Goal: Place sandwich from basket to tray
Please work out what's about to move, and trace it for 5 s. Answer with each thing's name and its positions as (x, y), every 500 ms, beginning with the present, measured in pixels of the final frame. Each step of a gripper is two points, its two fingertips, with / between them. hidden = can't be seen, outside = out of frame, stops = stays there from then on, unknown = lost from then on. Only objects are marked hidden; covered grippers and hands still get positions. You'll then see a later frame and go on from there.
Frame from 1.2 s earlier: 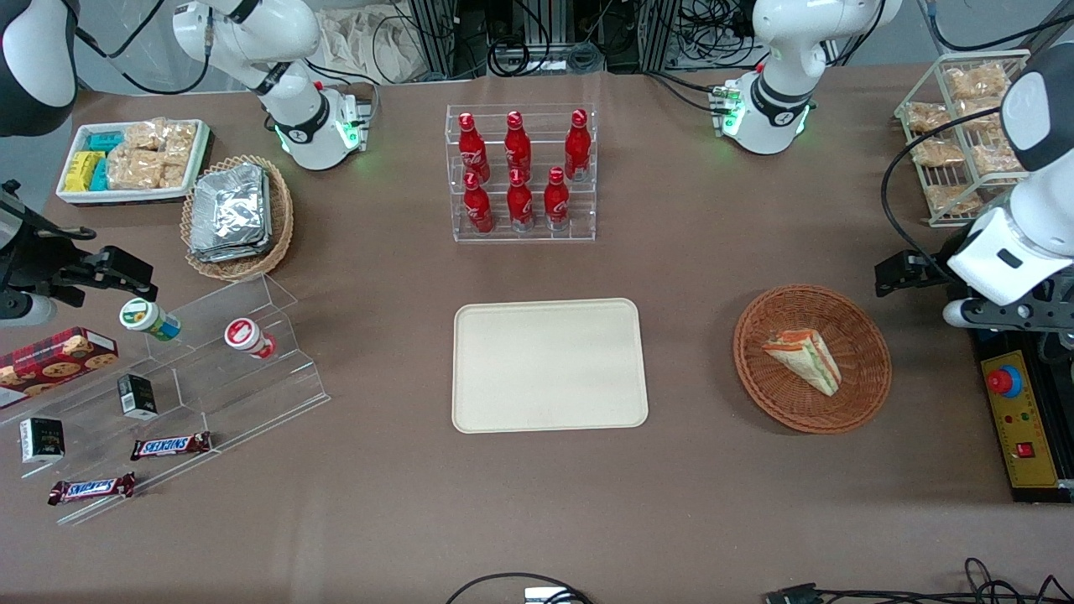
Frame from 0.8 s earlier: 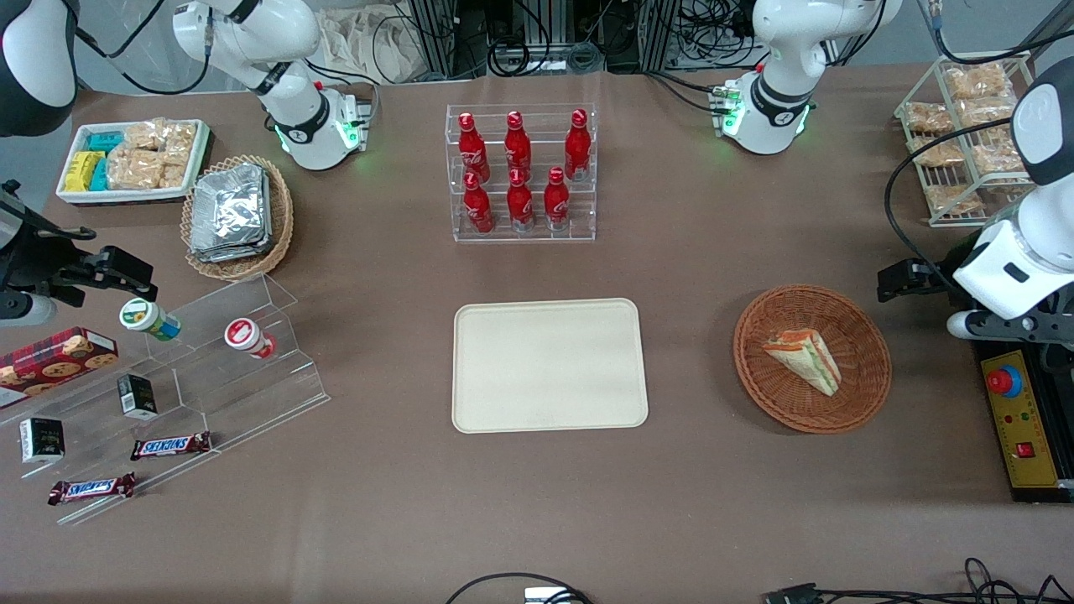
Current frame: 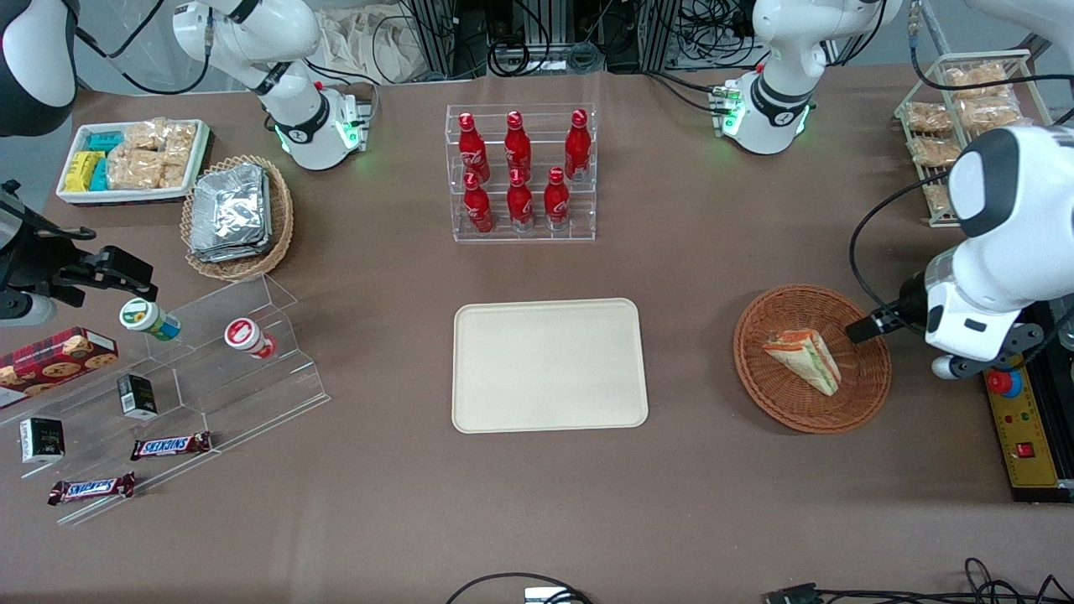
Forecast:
wrapped triangular sandwich: (805, 359) (805, 359) (805, 359) (805, 359) (813, 362) (826, 367) (794, 370) (691, 373) (626, 370) (614, 371) (606, 372)
gripper: (853, 334)/(902, 311) (802, 360)/(835, 328) (787, 358)/(817, 327) (789, 374)/(814, 340) (796, 370)/(808, 355) (825, 370)/(831, 361) (807, 368)/(814, 363) (674, 368)/(683, 366) (616, 372)/(624, 371) (598, 365)/(619, 363) (607, 366)/(653, 358)

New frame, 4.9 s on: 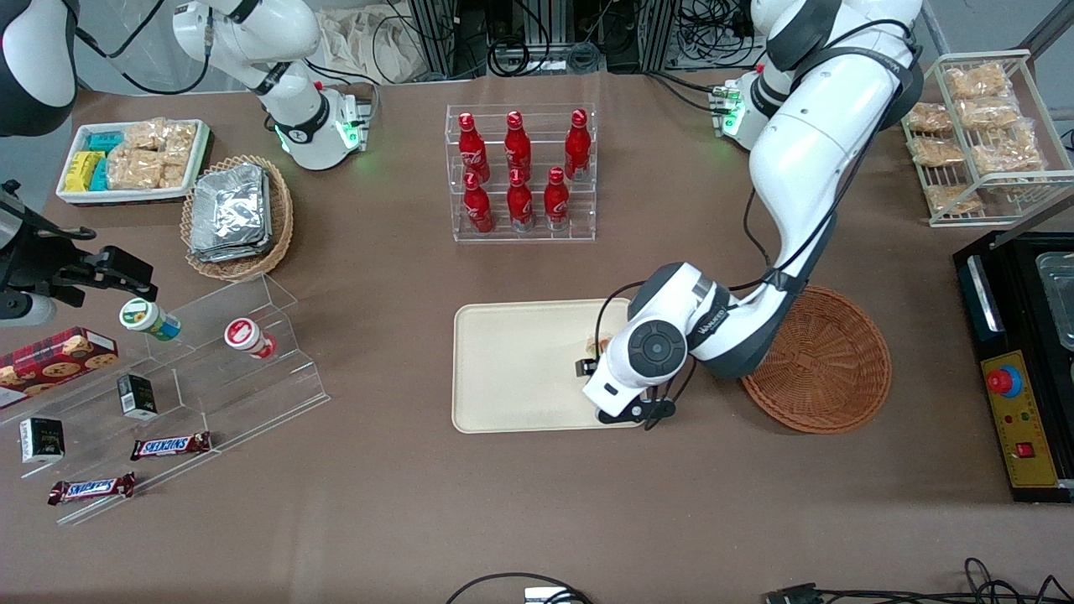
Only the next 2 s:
gripper: (594, 370)/(639, 364) (643, 355)/(692, 344) (684, 311)/(733, 297) (756, 308)/(808, 287) (814, 300)/(871, 285)

